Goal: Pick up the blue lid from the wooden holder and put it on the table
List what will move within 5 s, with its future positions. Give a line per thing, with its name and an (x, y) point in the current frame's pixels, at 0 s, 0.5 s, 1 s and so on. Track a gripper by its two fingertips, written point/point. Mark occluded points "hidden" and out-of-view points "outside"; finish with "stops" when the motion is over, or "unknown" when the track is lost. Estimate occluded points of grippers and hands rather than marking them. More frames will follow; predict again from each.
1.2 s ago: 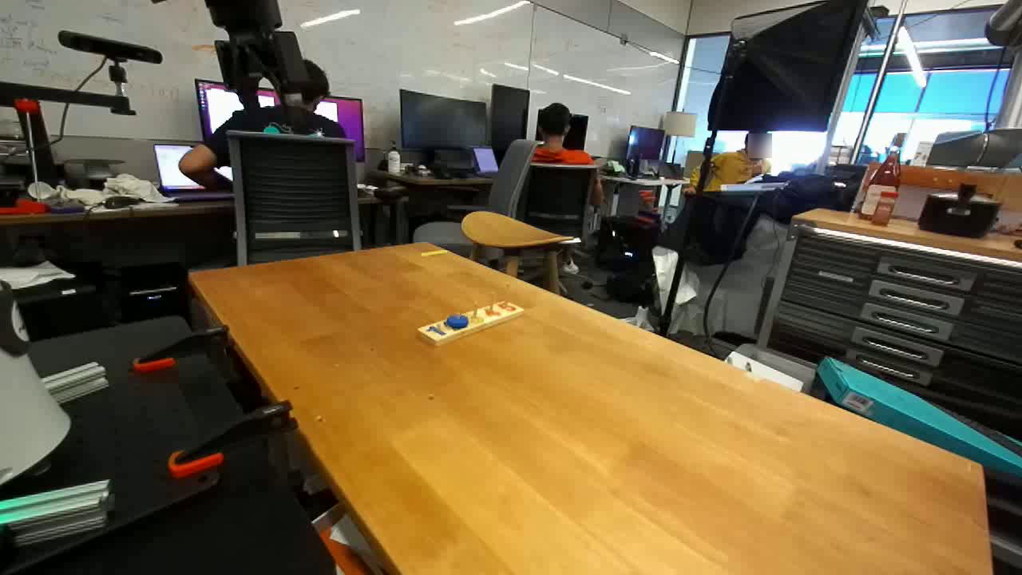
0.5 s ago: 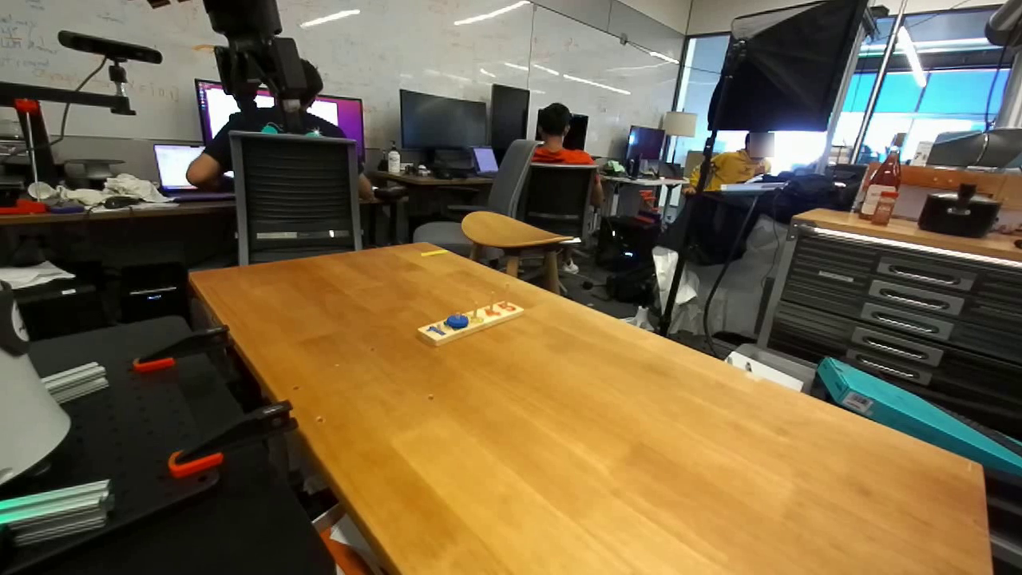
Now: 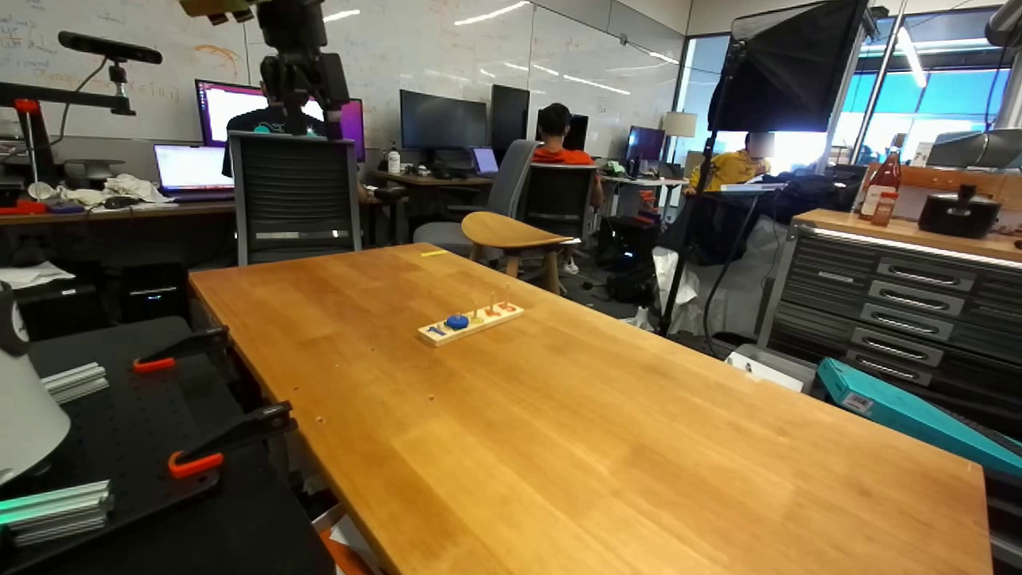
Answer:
blue round lid: (457, 321) (457, 321) (457, 321) (457, 321) (457, 321) (457, 321) (457, 319) (457, 313) (475, 288) (507, 276) (518, 314)
gripper: (336, 139)/(302, 136) (420, 202)/(391, 192) (449, 261)/(421, 247) (461, 288)/(434, 273) (466, 309)/(440, 293) (467, 322)/(440, 305) (467, 322)/(452, 312) (468, 318)/(456, 311) (478, 280)/(466, 272) (520, 281)/(508, 273) (542, 328)/(530, 319)

